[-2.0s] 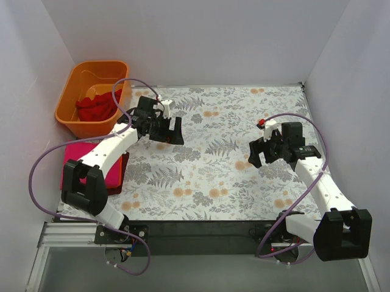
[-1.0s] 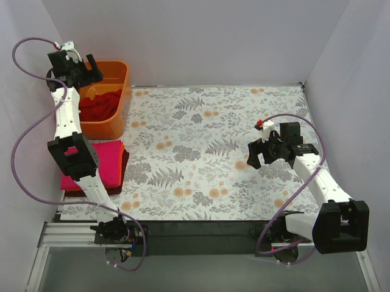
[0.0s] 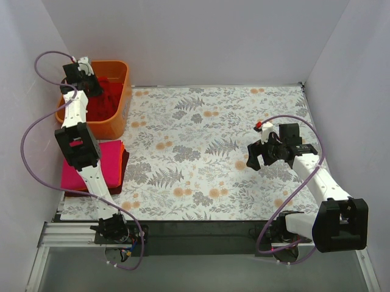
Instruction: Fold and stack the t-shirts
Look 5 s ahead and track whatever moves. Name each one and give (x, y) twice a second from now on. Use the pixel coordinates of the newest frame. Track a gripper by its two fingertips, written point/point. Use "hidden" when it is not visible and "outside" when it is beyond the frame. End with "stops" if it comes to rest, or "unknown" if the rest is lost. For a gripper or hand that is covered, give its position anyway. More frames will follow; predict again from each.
red t-shirt: (101, 102) (117, 54) (195, 125) (200, 135) (200, 135) (200, 135) (205, 130) (211, 154) (212, 159) stops
robot's left gripper: (102, 91)/(104, 90) (113, 10)/(115, 11) (151, 89)/(165, 88) (159, 135)/(170, 135) (178, 125)/(189, 125) (195, 128)/(196, 128) (176, 113)/(177, 113) (163, 153)/(164, 153) (150, 154)/(155, 154) (170, 139)/(183, 142) (171, 146)/(185, 148)
robot's right gripper: (247, 164)/(262, 155) (247, 163)/(262, 153) (251, 163)/(267, 152) (242, 155)/(255, 144) (226, 121)/(238, 115) (226, 119)/(226, 119) (252, 116)/(252, 116) (252, 155)/(252, 155) (245, 179)/(248, 170) (257, 176)/(264, 161) (265, 186)/(272, 170)

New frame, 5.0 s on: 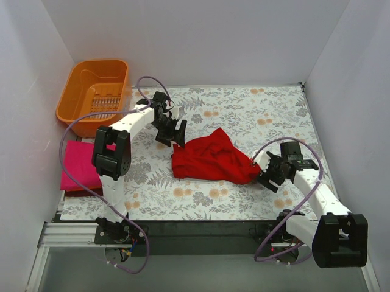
red t-shirt: (212, 159) (212, 156) (214, 132) (218, 142) (216, 156) (216, 158) (216, 158) (216, 157) (210, 146) stops
robot's left gripper: (171, 146)/(185, 147) (176, 142)/(178, 142) (165, 91)/(166, 91) (158, 148)/(159, 150) (159, 168)/(162, 175) (165, 150)/(170, 153) (167, 152)/(174, 155) (173, 153)/(174, 154) (155, 113)/(156, 113) (154, 119)/(155, 119) (155, 117)/(156, 118)
robot's right gripper: (265, 185)/(272, 169) (263, 173)/(263, 173) (280, 132)/(280, 132) (288, 155)/(288, 155) (280, 185)/(280, 185) (281, 189)/(281, 189) (281, 188)/(281, 188) (282, 184)/(282, 184) (281, 164)/(281, 164) (273, 177)/(277, 164) (278, 162)/(285, 155)

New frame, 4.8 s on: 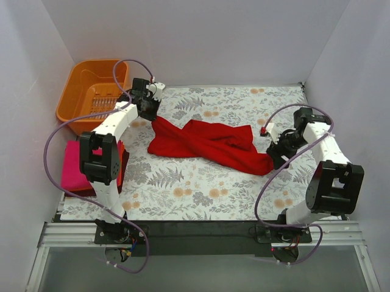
red t-shirt: (208, 144) (208, 144) (208, 144) (219, 117) (219, 110) (216, 117) (210, 145) (210, 156) (210, 161) (210, 158) (210, 158)
robot's left gripper: (155, 118)/(156, 118) (155, 117)/(156, 117) (155, 119)/(156, 120) (145, 85)/(146, 85) (119, 40)/(121, 41) (68, 69)/(71, 70) (80, 82)/(82, 83) (142, 103)/(143, 104) (158, 96)/(159, 97) (161, 100)/(162, 101) (162, 106)/(163, 107)
robot's right gripper: (274, 168)/(279, 156) (276, 164)/(282, 159) (274, 163)/(274, 163) (297, 111)/(297, 111) (336, 67)/(336, 67) outside (365, 81)/(365, 81) (296, 124)/(296, 124) (285, 116)/(285, 116) (282, 115)/(282, 115) (281, 114)/(281, 114)

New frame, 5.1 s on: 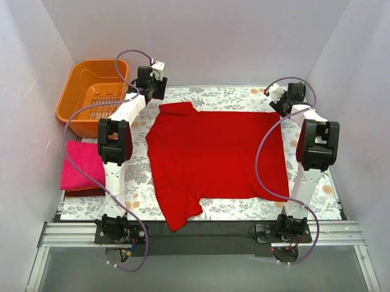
red t-shirt: (210, 158) (210, 158) (213, 155) (218, 149) (220, 147) (220, 147) (220, 147) (222, 145) (225, 142) stops
robot's left gripper: (155, 91)/(164, 94) (156, 114)/(162, 116) (153, 140)/(158, 141) (154, 127)/(161, 128) (138, 115)/(145, 114) (130, 121)/(137, 119) (129, 121)/(137, 120) (132, 121)/(139, 120) (154, 141)/(158, 141) (169, 149)/(175, 148) (175, 159)/(180, 158)
robot's right gripper: (283, 112)/(289, 106) (280, 125)/(284, 121) (277, 143)/(279, 141) (274, 128)/(278, 123) (203, 166)/(203, 161) (174, 199)/(173, 194) (172, 199)/(173, 194) (188, 176)/(188, 176) (218, 168)/(218, 168) stops

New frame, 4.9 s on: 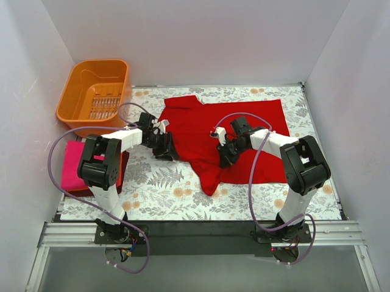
red t-shirt: (227, 141) (227, 142) (223, 144) (219, 145) (219, 145) (214, 143) stops
robot's left gripper: (173, 159)/(179, 157) (177, 156)/(178, 156) (162, 155)/(162, 155) (150, 158)/(153, 158) (165, 162)/(167, 162) (153, 146)/(156, 146) (154, 142)/(159, 141) (151, 154)/(158, 153) (151, 159)/(158, 158) (152, 167)/(158, 166) (152, 167)/(156, 167)
robot's right gripper: (220, 167)/(220, 167) (214, 171)/(214, 171) (200, 186)/(200, 186) (187, 199)/(185, 191) (223, 175)/(225, 172) (235, 171)/(237, 166) (199, 186)/(198, 177) (176, 202)/(174, 193) (184, 199)/(183, 191) (185, 193)/(184, 188) (195, 187)/(195, 187)

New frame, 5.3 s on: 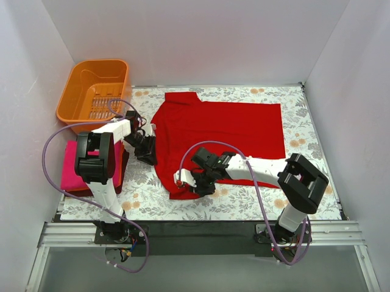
red t-shirt: (215, 144) (215, 144) (214, 144) (214, 145) (214, 145) (214, 145) (215, 145) (215, 147) (213, 150) (211, 153) (211, 153)
robot's left gripper: (153, 164)/(157, 163) (152, 159)/(155, 159) (151, 154)/(154, 153) (146, 145)/(151, 145) (146, 141)/(151, 141) (151, 168)/(156, 170) (147, 182)/(151, 184) (156, 164)/(160, 165) (149, 176)/(153, 178) (153, 147)/(162, 151) (156, 109)/(167, 109)
robot's right gripper: (200, 196)/(199, 193) (178, 191)/(178, 191) (173, 198)/(173, 198) (173, 193)/(173, 190) (240, 165)/(241, 163) (268, 183)/(269, 182) (276, 183)/(276, 181) (278, 180)/(279, 178) (281, 183)/(281, 182) (276, 163)/(282, 155) (272, 116)/(280, 111)

